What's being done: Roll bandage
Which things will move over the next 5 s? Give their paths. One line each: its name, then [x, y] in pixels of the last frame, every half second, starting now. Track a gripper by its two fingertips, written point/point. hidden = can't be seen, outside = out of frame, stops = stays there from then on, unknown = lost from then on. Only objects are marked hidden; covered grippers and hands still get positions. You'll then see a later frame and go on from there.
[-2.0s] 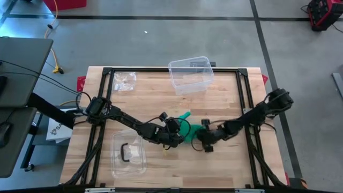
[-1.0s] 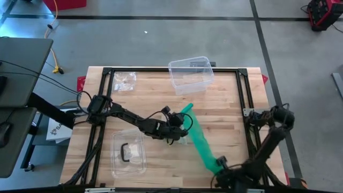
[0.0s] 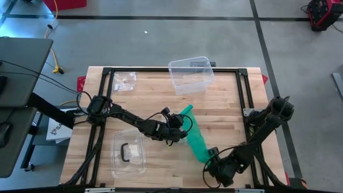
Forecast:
green bandage: [194, 135] [190, 134] [190, 135] [191, 136] [191, 137] [198, 143] [204, 148] [211, 153] [208, 154] [205, 154] [202, 157]
robot's left gripper: [184, 114]/[184, 114] [184, 114]/[184, 114] [184, 116]/[184, 116] [184, 116]/[184, 116] [184, 116]/[184, 116] [184, 107]/[184, 107] [191, 113]/[191, 113] [190, 125]/[190, 125] [198, 123]/[198, 123] [181, 123]/[181, 123] [177, 133]/[177, 133]
robot's right gripper: [212, 173]/[209, 167] [206, 159]/[204, 152] [209, 151]/[208, 144] [207, 150]/[207, 144] [204, 156]/[204, 155] outside [235, 184]/[235, 184] [236, 188]/[236, 188] [234, 186]/[234, 186] [231, 191]/[231, 191] [231, 178]/[231, 178]

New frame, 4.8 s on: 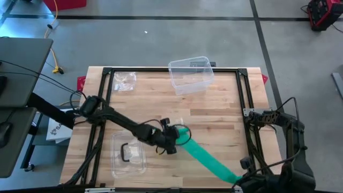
green bandage: [204, 155] [197, 159] [189, 158] [187, 152] [186, 149] [185, 147] [186, 152] [186, 156] [184, 165] [191, 151] [193, 145]
robot's left gripper: [178, 133]/[178, 133] [169, 133]/[169, 133] [160, 141]/[160, 141] [162, 176]/[162, 176] [153, 170]/[153, 170] [145, 155]/[145, 155] [158, 190]/[158, 190] [165, 180]/[165, 180] [177, 165]/[177, 165] [186, 143]/[186, 144] [189, 136]/[189, 136]
robot's right gripper: [236, 183]/[236, 183] [225, 178]/[225, 178] [222, 165]/[222, 165] [216, 114]/[216, 114] [215, 126]/[215, 126] [217, 137]/[217, 137] [218, 107]/[218, 107] [212, 122]/[212, 118] [215, 136]/[213, 125] [216, 182]/[210, 172] [196, 162]/[195, 156]

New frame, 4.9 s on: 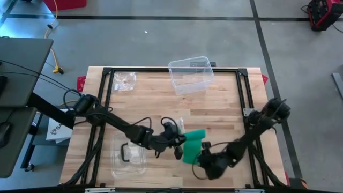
green bandage: [193, 144] [195, 147] [198, 151] [202, 145] [204, 141] [202, 140] [200, 137] [204, 140] [207, 148] [207, 155] [206, 162]
robot's left gripper: [190, 137]/[190, 137] [187, 131]/[187, 132] [182, 131]/[182, 131] [194, 126]/[194, 126] [187, 123]/[187, 124] [181, 122]/[181, 122] [162, 114]/[162, 114] [191, 108]/[191, 108] [198, 137]/[198, 137] [197, 172]/[197, 172] outside
robot's right gripper: [198, 166]/[197, 159] [194, 162]/[194, 161] [211, 177]/[211, 177] [215, 178]/[215, 178] [216, 176]/[216, 176] [220, 180]/[220, 180] [228, 180]/[228, 180] [225, 184]/[225, 184] [225, 148]/[225, 148] [225, 120]/[225, 120] [221, 128]/[221, 128]

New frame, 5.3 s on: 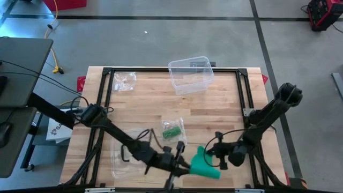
green bandage: [204, 165] [208, 160] [203, 170] [199, 154] [195, 142] [193, 145] [197, 149] [203, 153] [208, 157] [203, 158] [199, 158]
robot's left gripper: [196, 174]/[196, 174] [204, 165]/[204, 165] [201, 170]/[201, 171] [202, 145]/[202, 145] [199, 134]/[199, 135] [192, 133]/[192, 133] [196, 142]/[196, 142] [199, 143]/[200, 143] [192, 151]/[192, 151] [186, 177]/[186, 177] [194, 161]/[194, 161]
robot's right gripper: [206, 152]/[206, 152] [208, 155]/[208, 149] [215, 161]/[213, 152] [225, 180]/[221, 170] [200, 158]/[199, 152] [197, 157]/[197, 156] [216, 157]/[216, 157] [226, 169]/[226, 169] [227, 166]/[227, 166] [212, 139]/[212, 139] [205, 154]/[205, 154]

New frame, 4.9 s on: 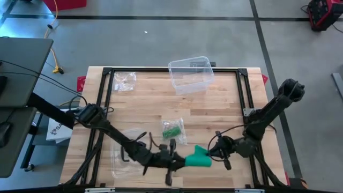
green bandage: [198, 158] [200, 157] [200, 148] [205, 149] [206, 143] [205, 141] [207, 150] [206, 154] [202, 154] [200, 161] [196, 177]
robot's left gripper: [191, 165]/[191, 166] [197, 158]/[197, 158] [197, 150]/[197, 150] [203, 148]/[203, 148] [206, 138]/[206, 138] [206, 137]/[206, 137] [206, 137]/[206, 137] [200, 160]/[200, 160] [199, 142]/[199, 142] [193, 157]/[193, 157] [189, 185]/[189, 185]
robot's right gripper: [206, 154]/[206, 154] [208, 157]/[206, 152] [217, 153]/[215, 146] [222, 187]/[218, 178] [207, 160]/[207, 153] [202, 151]/[202, 148] [212, 173]/[212, 173] [214, 161]/[214, 161] [212, 179]/[212, 179] [209, 164]/[209, 164] [196, 161]/[196, 161]

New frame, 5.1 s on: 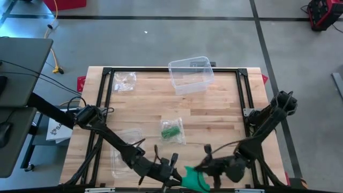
green bandage: [195, 181] [198, 178] [201, 176] [201, 143] [200, 148] [201, 152] [202, 156] [202, 159] [202, 160] [202, 159] [207, 150]
robot's left gripper: [189, 185]/[189, 185] [192, 180]/[192, 180] [196, 178]/[196, 178] [198, 146]/[198, 146] [198, 148]/[198, 148] [197, 155]/[197, 155] [196, 154]/[196, 154] [197, 159]/[197, 159] [196, 159]/[196, 159] [195, 159]/[195, 159] [204, 155]/[204, 156]
robot's right gripper: [194, 168]/[194, 168] [195, 177]/[194, 171] [215, 168]/[213, 158] [224, 171]/[223, 161] [217, 174]/[215, 165] [217, 153]/[217, 147] [204, 152]/[206, 146] [203, 161]/[204, 154] [201, 156]/[201, 155] [205, 167]/[205, 167] [208, 167]/[208, 167]

